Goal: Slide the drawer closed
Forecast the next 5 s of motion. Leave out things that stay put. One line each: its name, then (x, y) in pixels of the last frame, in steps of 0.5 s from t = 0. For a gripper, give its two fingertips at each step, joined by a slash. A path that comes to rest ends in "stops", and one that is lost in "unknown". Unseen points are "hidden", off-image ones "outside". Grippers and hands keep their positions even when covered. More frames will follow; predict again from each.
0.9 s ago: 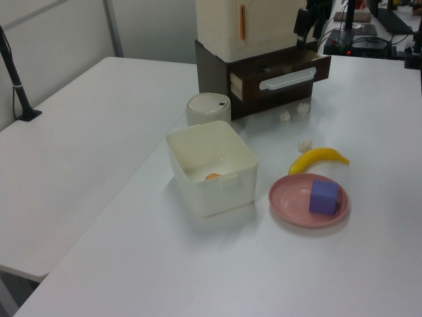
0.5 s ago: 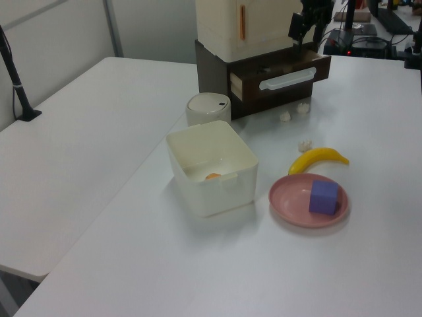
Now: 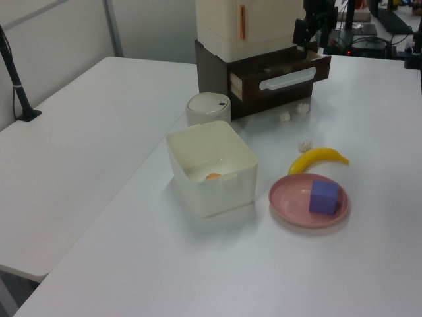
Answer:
dark brown drawer with white handle: (272, 69) (272, 69) (272, 69) (272, 69) (271, 68) (266, 64) (262, 59) stops
gripper: (322, 47)/(303, 58) (327, 65)/(313, 73) (320, 93)/(320, 93) (305, 101)/(305, 101) (298, 98)/(297, 98) (292, 86)/(292, 86) (293, 78)/(293, 78) (295, 76)/(295, 76) (312, 96)/(312, 96) (326, 71)/(326, 71) (321, 45)/(321, 45)

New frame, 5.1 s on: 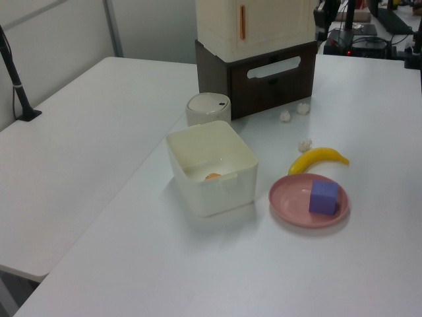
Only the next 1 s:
gripper: (322, 39)/(322, 39) (324, 37)/(316, 42) (326, 29)/(313, 38)

